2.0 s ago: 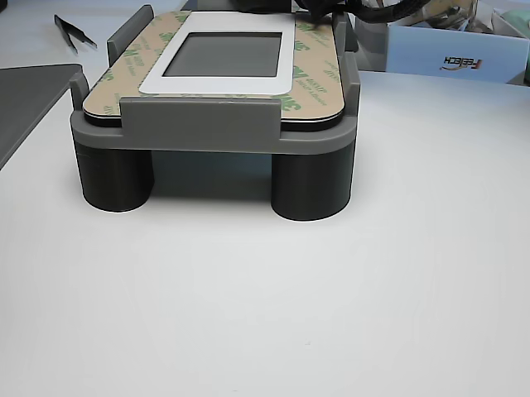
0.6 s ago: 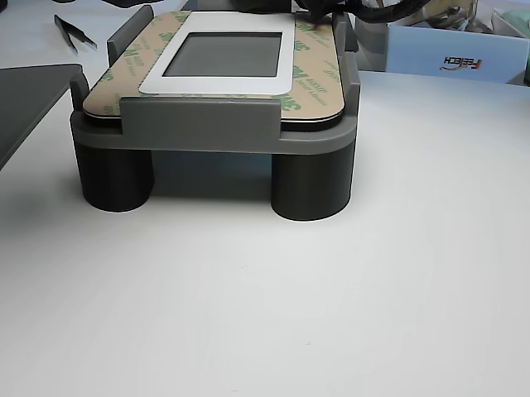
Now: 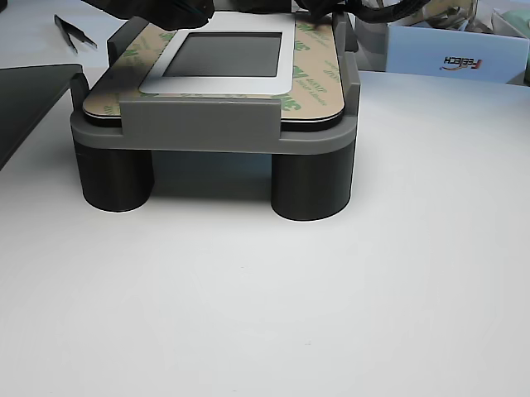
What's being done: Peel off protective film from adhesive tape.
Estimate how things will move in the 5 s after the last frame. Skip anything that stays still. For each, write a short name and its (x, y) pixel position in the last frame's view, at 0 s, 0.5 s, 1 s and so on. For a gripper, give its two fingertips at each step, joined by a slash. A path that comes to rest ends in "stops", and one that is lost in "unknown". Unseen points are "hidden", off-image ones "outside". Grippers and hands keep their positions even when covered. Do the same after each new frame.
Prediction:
left gripper: (204, 24)/(213, 13) (208, 21)/(217, 11) (211, 18)/(222, 9) (214, 16)/(225, 8) (216, 17)/(226, 11) (217, 19)/(227, 13) (217, 20)/(227, 15) (216, 21)/(226, 16) (215, 23)/(225, 18) (212, 23)/(222, 18) (208, 23)/(218, 18)

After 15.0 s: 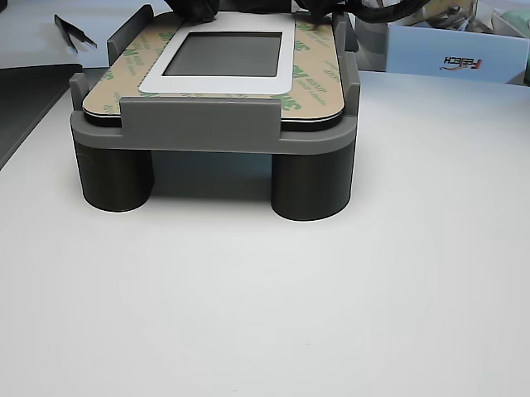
left gripper: (205, 23)/(214, 18) (202, 19)/(213, 14) (200, 16)/(211, 11) (201, 16)/(211, 11) (200, 18)/(210, 13) (199, 21)/(209, 16) (196, 21)/(206, 16) (192, 17)/(203, 12) (190, 21)/(200, 17) (190, 24)/(200, 19) (195, 24)/(205, 19)

